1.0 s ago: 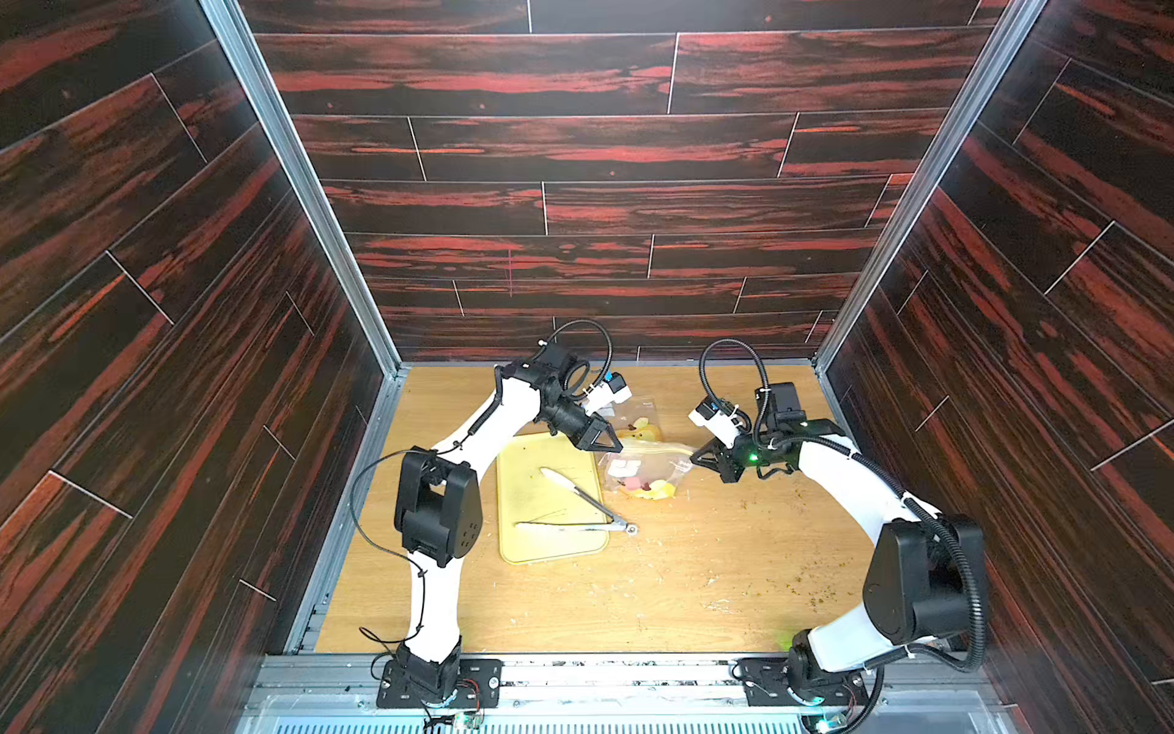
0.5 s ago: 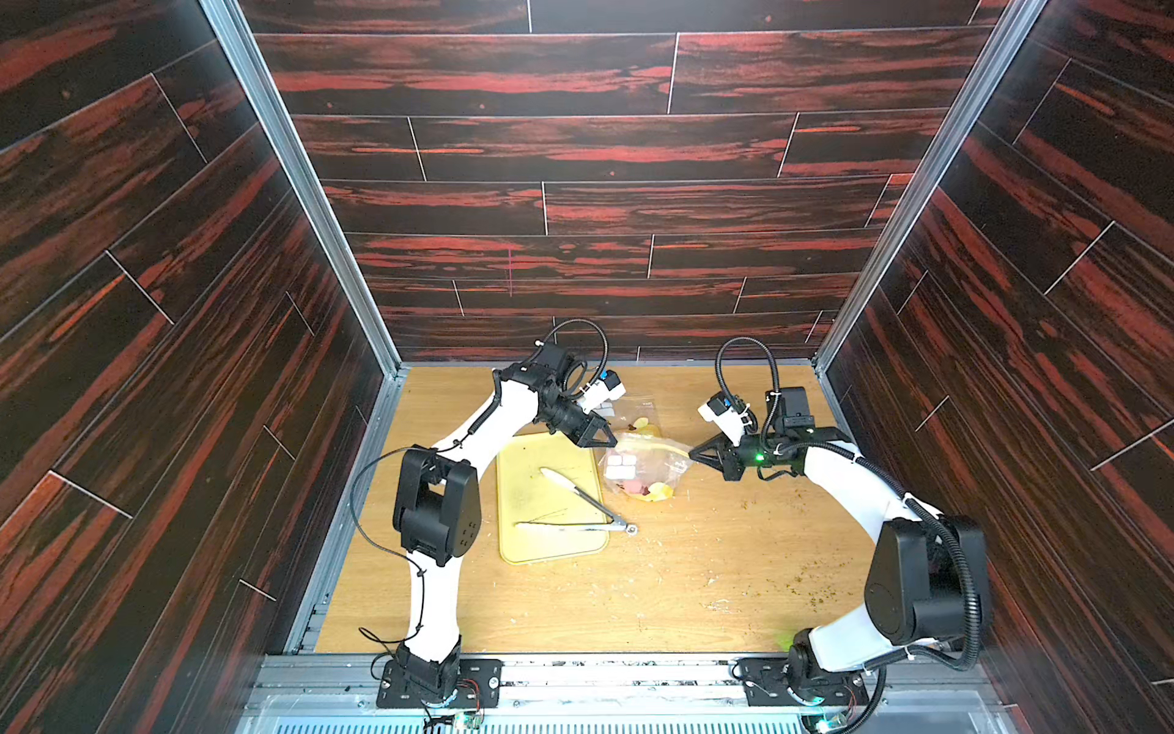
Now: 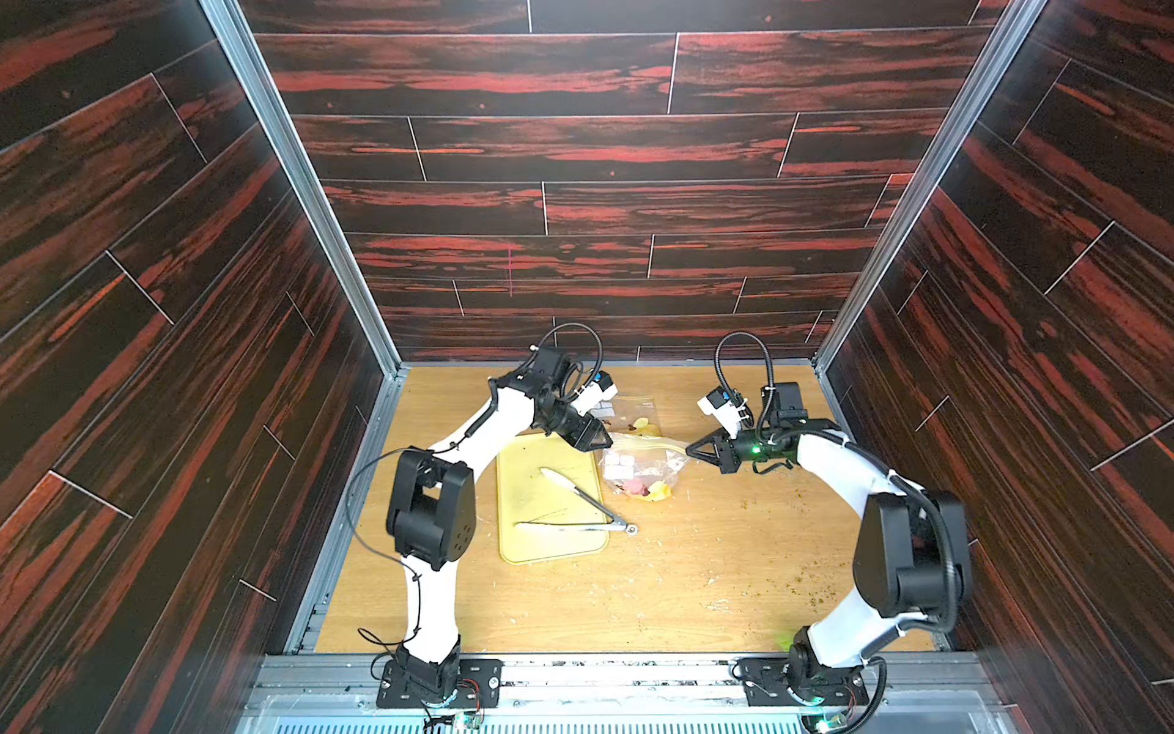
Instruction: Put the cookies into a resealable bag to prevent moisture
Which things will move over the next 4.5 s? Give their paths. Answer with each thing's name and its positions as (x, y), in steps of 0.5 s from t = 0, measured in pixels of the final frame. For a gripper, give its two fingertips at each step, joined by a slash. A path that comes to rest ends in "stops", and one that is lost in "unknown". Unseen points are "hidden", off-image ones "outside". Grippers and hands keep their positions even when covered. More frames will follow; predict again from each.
robot's left gripper: (600, 435)/(611, 445) (638, 410)/(652, 432) (658, 431)/(668, 450) (666, 444)/(670, 452) (663, 453)/(664, 454) (651, 453)/(651, 453) (636, 454)/(636, 454) (619, 448)/(622, 450) (618, 440)/(618, 440) (606, 414)/(609, 416)
robot's right gripper: (687, 451)/(687, 451) (685, 450)/(685, 450) (683, 450)/(683, 450) (683, 450)/(683, 450) (683, 450)/(683, 450) (687, 449)/(687, 449) (688, 449)/(688, 449) (692, 448)/(692, 448) (692, 445)/(692, 445) (681, 408)/(683, 407)

